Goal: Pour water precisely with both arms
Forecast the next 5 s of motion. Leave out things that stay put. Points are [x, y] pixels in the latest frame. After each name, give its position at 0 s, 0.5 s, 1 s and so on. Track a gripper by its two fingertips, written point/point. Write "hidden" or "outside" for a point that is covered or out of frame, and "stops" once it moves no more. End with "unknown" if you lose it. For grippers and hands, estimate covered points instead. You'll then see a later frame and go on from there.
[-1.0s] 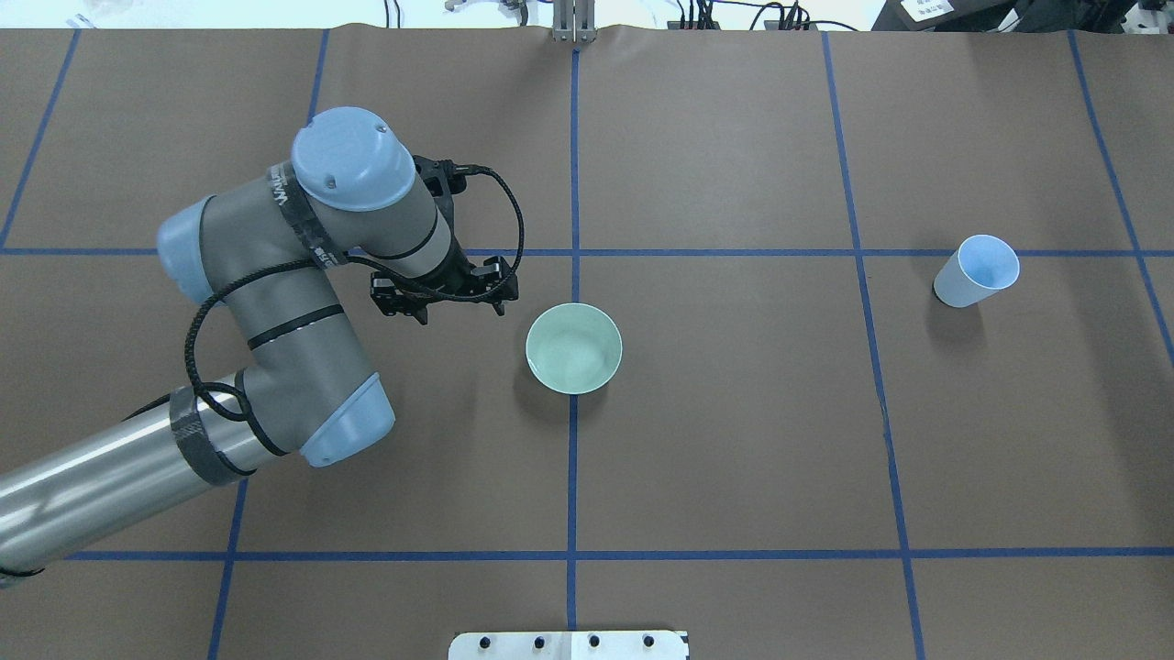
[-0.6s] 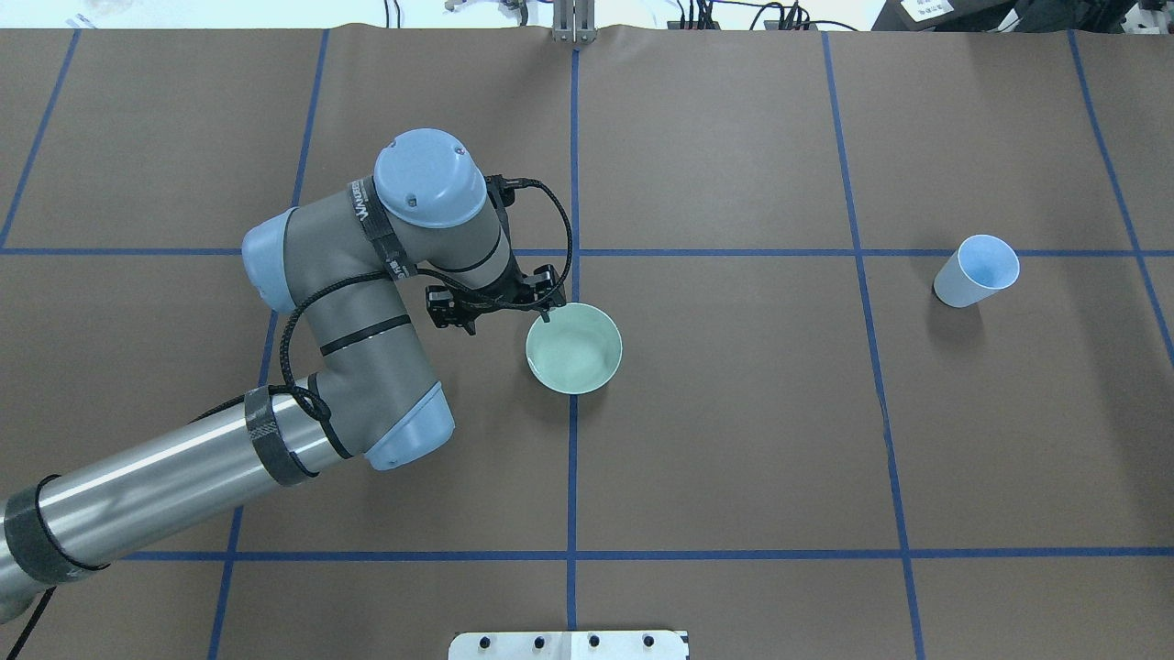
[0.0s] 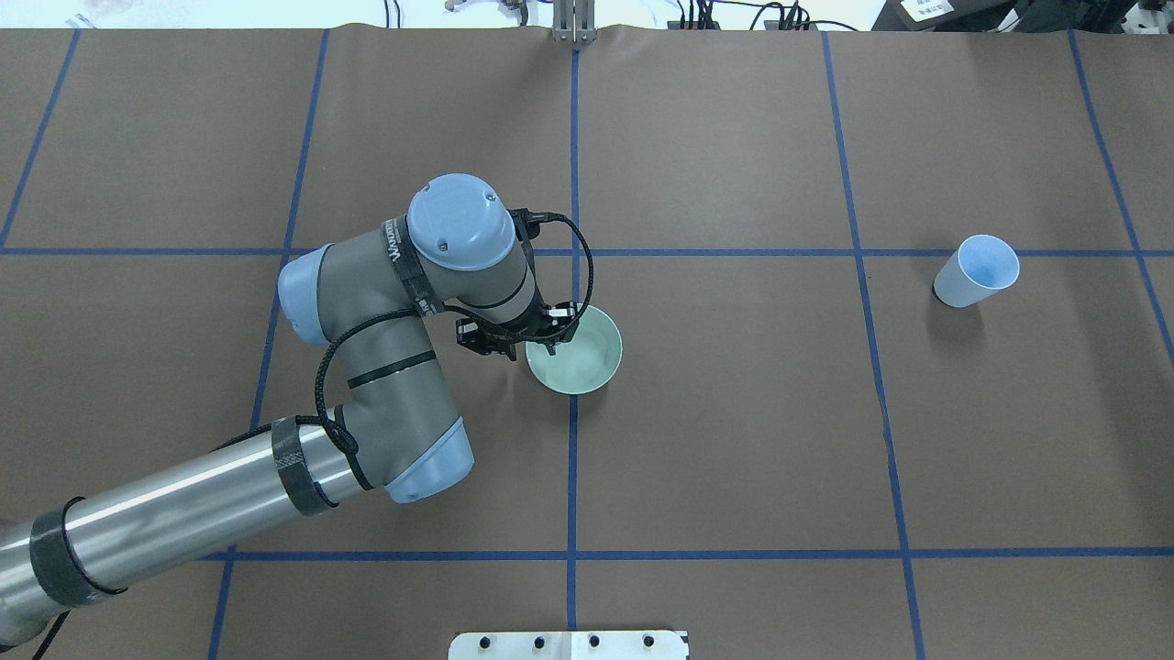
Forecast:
pale green bowl: [574, 348] [585, 348] [571, 329] [478, 304] [349, 293] [210, 293] [124, 308] [107, 323] stops
robot's left gripper: [508, 351]/[555, 344] [541, 353]/[542, 353] [529, 333]/[531, 333] [441, 309]/[442, 309] [285, 283]/[287, 283] [150, 290]/[151, 290] [75, 315]/[76, 315] [55, 329]/[57, 328] [25, 321]/[64, 315] outside outside

